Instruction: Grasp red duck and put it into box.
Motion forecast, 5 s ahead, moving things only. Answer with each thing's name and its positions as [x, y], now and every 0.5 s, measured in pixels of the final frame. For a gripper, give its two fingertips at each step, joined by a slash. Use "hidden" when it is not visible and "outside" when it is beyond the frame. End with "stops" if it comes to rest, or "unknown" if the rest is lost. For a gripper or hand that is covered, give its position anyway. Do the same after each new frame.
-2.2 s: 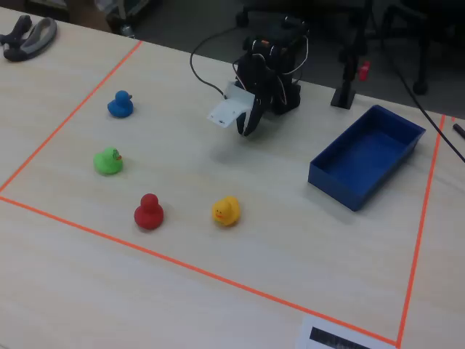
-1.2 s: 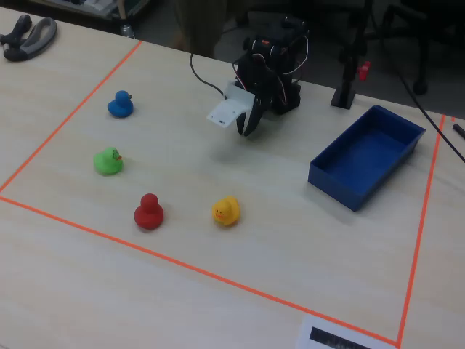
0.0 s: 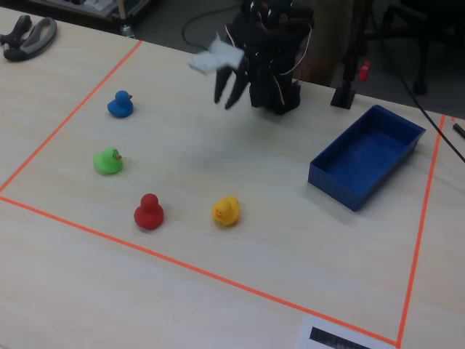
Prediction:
red rubber duck: [149, 212] [149, 212] [149, 212] [149, 212] [149, 212] [149, 212] [151, 209] [153, 206] [273, 126] [297, 107] [306, 110]
gripper: [214, 102]/[220, 106] [153, 70]/[171, 82] [116, 109]/[136, 127] [128, 156]/[150, 172] [117, 175]/[140, 192] [118, 197]/[141, 215] [127, 210]/[147, 227] [142, 208]/[144, 210] [257, 134]/[261, 135] [287, 117]/[291, 117] [295, 118]/[299, 118]

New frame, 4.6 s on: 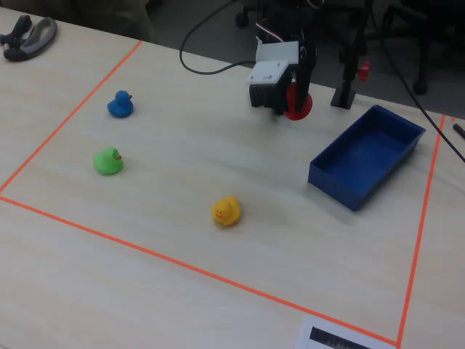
red rubber duck: [298, 102] [308, 112] [343, 148] [346, 153] [349, 158] [352, 160] [359, 153] [363, 148] stops
gripper: [287, 112]/[291, 113] [301, 124]/[305, 124] [336, 160]/[340, 161] [343, 179]/[347, 179] [342, 179]/[346, 179] [339, 176]/[358, 178] [346, 155]/[374, 157] [346, 120]/[374, 120] [287, 79]/[287, 79] [248, 75]/[248, 75] [245, 118]/[245, 118]

